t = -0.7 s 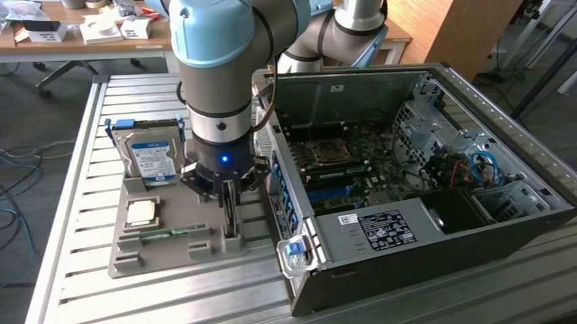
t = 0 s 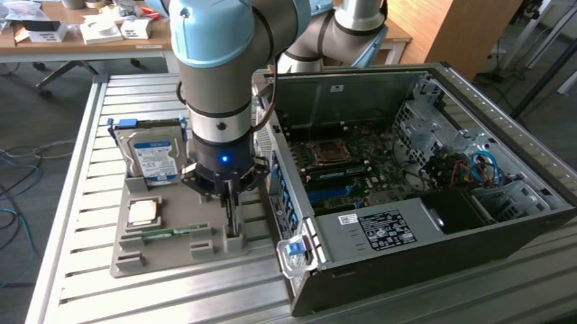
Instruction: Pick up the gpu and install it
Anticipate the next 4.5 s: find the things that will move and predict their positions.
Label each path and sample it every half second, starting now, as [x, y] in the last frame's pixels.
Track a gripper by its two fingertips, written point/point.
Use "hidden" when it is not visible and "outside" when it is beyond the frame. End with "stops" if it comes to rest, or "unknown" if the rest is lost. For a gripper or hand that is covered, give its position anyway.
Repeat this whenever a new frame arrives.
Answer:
graphics card: [231, 209] [231, 209] [231, 209] [231, 209] [231, 208] [231, 205] [230, 201] [229, 194] [229, 187] [228, 183]
gripper: [237, 201]/[228, 202] [237, 201]/[228, 202] [237, 201]/[228, 202] [237, 201]/[228, 202] [237, 201]/[228, 202] [237, 198]/[227, 199] [237, 193]/[227, 194] [236, 186]/[226, 188] [236, 180]/[225, 181] [235, 172]/[224, 174]

